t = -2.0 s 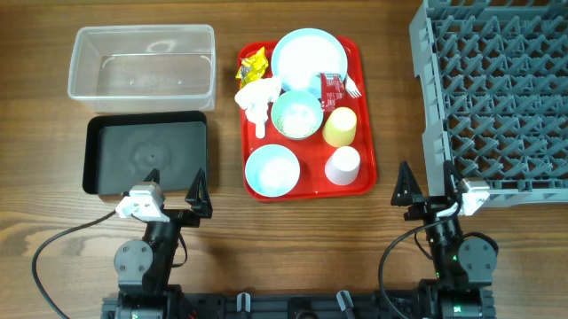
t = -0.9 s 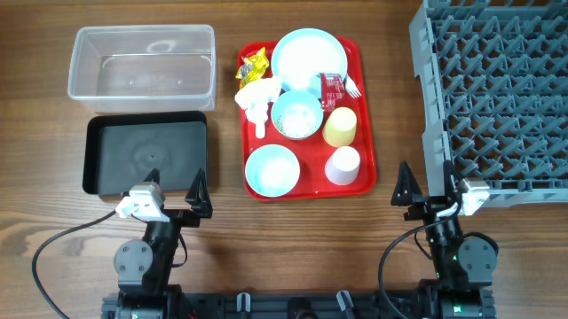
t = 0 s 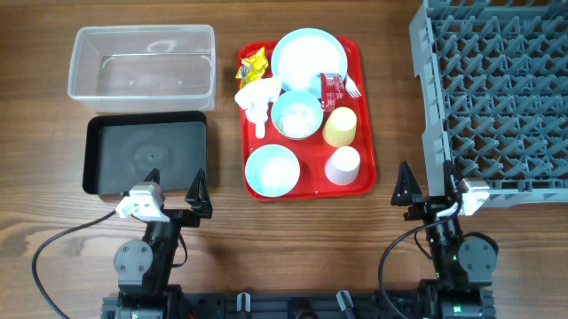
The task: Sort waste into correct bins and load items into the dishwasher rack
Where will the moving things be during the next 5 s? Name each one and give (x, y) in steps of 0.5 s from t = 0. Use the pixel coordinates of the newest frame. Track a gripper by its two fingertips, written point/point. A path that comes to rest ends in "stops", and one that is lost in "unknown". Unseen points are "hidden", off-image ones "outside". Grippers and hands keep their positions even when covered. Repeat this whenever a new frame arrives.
pale pink cup: (343, 166) (343, 166) (343, 166) (343, 166) (343, 166) (343, 166) (343, 166) (343, 166) (342, 168) (342, 178) (343, 174)
robot's left gripper: (157, 169)/(200, 169) (174, 164)/(216, 174) (197, 109)/(235, 121) (213, 127)/(249, 132) (205, 124)/(242, 126) (189, 135)/(229, 130) (177, 136)/(218, 130) (174, 141)/(216, 134) stops
robot's right gripper: (403, 162)/(444, 162) (404, 162)/(444, 161) (396, 181)/(437, 152) (381, 139)/(417, 138) (365, 135)/(408, 126) (332, 124)/(372, 115) (307, 156)/(350, 151) (323, 146)/(367, 148) (323, 160)/(358, 160) (331, 169)/(357, 168) (330, 155)/(368, 152)

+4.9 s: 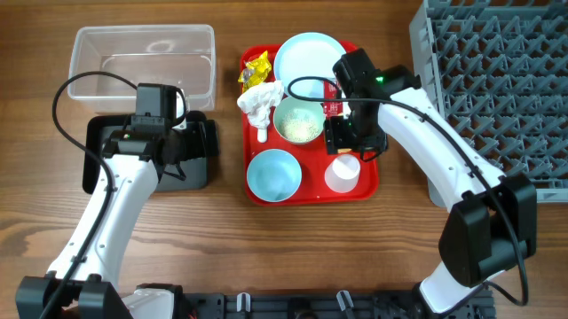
pale pink cup: (343, 174) (343, 174) (378, 169) (438, 162) (498, 155) (529, 158) (546, 163) (551, 166) (544, 174) stops
robot's right gripper: (331, 150)/(364, 148) (327, 174)/(367, 171) (335, 173)/(363, 173) (342, 153)/(373, 153) (482, 131)/(516, 151) (537, 142)/(560, 169) (546, 144)/(564, 172) (555, 158)/outside (550, 148)/outside (523, 83)/(558, 113) (333, 98)/(374, 97)

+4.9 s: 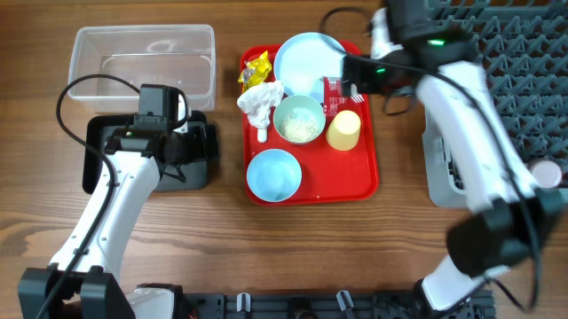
yellow cup: (343, 130) (343, 130) (345, 134) (391, 129) (471, 157) (502, 171) (495, 171) (489, 171) stops
robot's left gripper: (175, 150)/(217, 144) (175, 152)/(217, 145) (175, 152)/(217, 145) (175, 152)/(217, 145) (175, 146)/(217, 139) (175, 146)/(217, 139) (175, 146)/(217, 139) (175, 146)/(217, 139) (176, 146)/(218, 139) (198, 143)/(239, 144) (199, 145)/(240, 138)
robot's right gripper: (344, 83)/(387, 84) (326, 123)/(363, 123) (334, 133)/(357, 133) (364, 117)/(392, 118) (505, 144)/(534, 165) (498, 148)/(522, 168) (482, 152)/(513, 180) (435, 74)/(476, 90) (330, 82)/(366, 90) (327, 92)/(362, 101) (312, 128)/(350, 130)

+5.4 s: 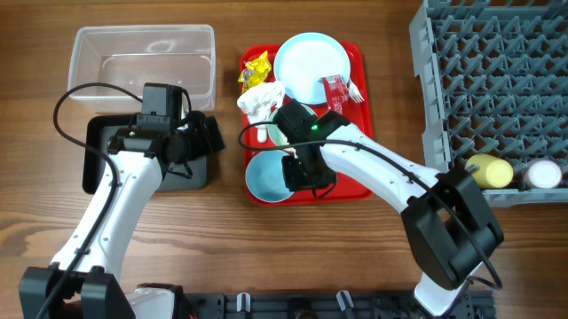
yellow cup: (489, 171) (489, 171) hidden (489, 171) (489, 171) (489, 171) (489, 171) (489, 171) (489, 171) (478, 163) (464, 153)
light blue bowl: (272, 175) (296, 179) (412, 88) (493, 31) (510, 34) (528, 34) (561, 41) (564, 44) (561, 51) hidden hidden
light blue plate: (311, 68) (306, 75) stops
red wrapper: (335, 96) (331, 100) (330, 101) (330, 101) (330, 101) (330, 101) (330, 101) (321, 101) (307, 102) stops
yellow wrapper: (255, 71) (250, 82) (248, 86) stops
crumpled white napkin: (260, 101) (259, 112) (259, 117) stops
robot's right gripper: (294, 186)/(307, 185) (309, 190)/(309, 190) (447, 100)/(448, 100) (534, 35)/(535, 35) (516, 36)/(516, 36) (542, 44)/(543, 44) outside outside outside (566, 84)/outside (529, 85)/(564, 91)

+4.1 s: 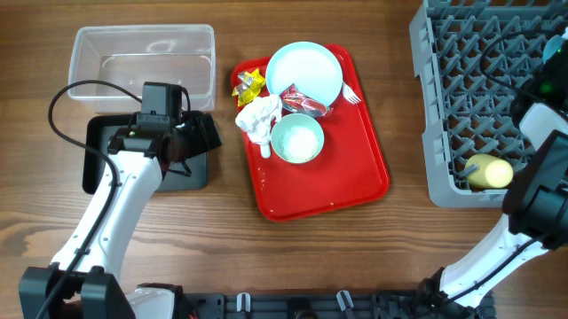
pale pink cup: hidden hidden hidden (502, 152) hidden (524, 158) (524, 158) (524, 158) (524, 158) hidden hidden
yellow cup: (489, 171) (475, 161) (461, 151) (450, 143) (450, 143) (462, 152) (470, 158) stops
light blue bowl: (560, 53) hidden hidden hidden (524, 76) (523, 75) (523, 74) (523, 74) (523, 74) (523, 74) hidden
grey dishwasher rack: (497, 102) (493, 98) (489, 95) stops
robot's left gripper: (174, 148)/(214, 133) (174, 148)/(214, 133) (174, 148)/(214, 133) (174, 148)/(214, 133) (174, 148)/(214, 133) (174, 148)/(214, 133) (174, 148)/(214, 133) (174, 148)/(214, 133) (180, 137)/(219, 121) (265, 125)/(309, 130) (314, 133)/(349, 153)
robot's right gripper: outside (557, 88)/outside (520, 81)/(557, 88) (458, 56)/(492, 63) (382, 96)/(408, 100) (379, 120)/(406, 125) (381, 114)/(410, 119) (307, 109)/(338, 105) (335, 118)/(367, 119) (407, 95)/(441, 103) (415, 103)/(451, 111)

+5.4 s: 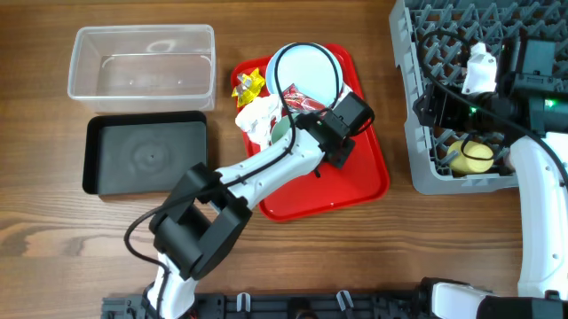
green bowl: (297, 138) (299, 137) (301, 135) (253, 123) (164, 133) (153, 145) (158, 133) (158, 130) (163, 129) (218, 136) (315, 152)
white rice: hidden hidden hidden hidden (159, 141) (145, 162) (153, 167) (153, 165) (153, 164) stops
robot's left gripper: (322, 138)/(337, 148) (326, 142)/(331, 145) (325, 147)/(326, 147) (279, 123)/(279, 123) (178, 114)/(178, 114) (154, 134)/(154, 134) (150, 122)/(150, 122) (149, 120)/(149, 120) (149, 120)/(149, 120) (231, 109)/(231, 109) (320, 148)/(324, 150)

